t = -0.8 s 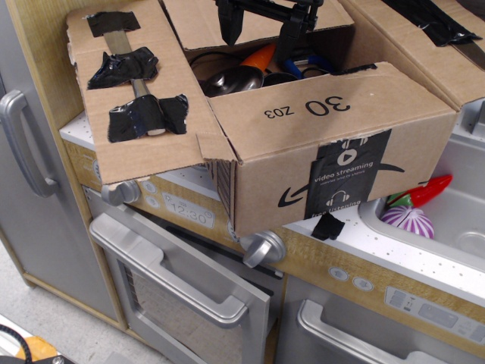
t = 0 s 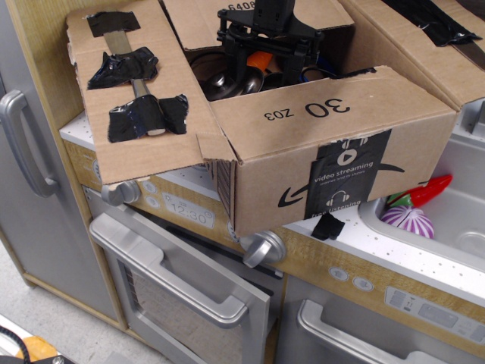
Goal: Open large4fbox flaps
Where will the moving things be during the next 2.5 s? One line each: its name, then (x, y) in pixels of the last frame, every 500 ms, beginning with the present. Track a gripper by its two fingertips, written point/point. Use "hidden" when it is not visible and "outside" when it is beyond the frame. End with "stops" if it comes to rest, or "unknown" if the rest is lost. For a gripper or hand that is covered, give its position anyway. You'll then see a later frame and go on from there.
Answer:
cardboard box flap marked 30 Z03: (324, 110) (324, 109) (328, 93) (340, 77) (358, 89) (375, 142)
black robot gripper: (234, 85)/(288, 99) (244, 94)/(298, 92) (259, 90)/(318, 80) (286, 71)/(348, 59) (320, 93)/(391, 82) (354, 137)/(427, 128)

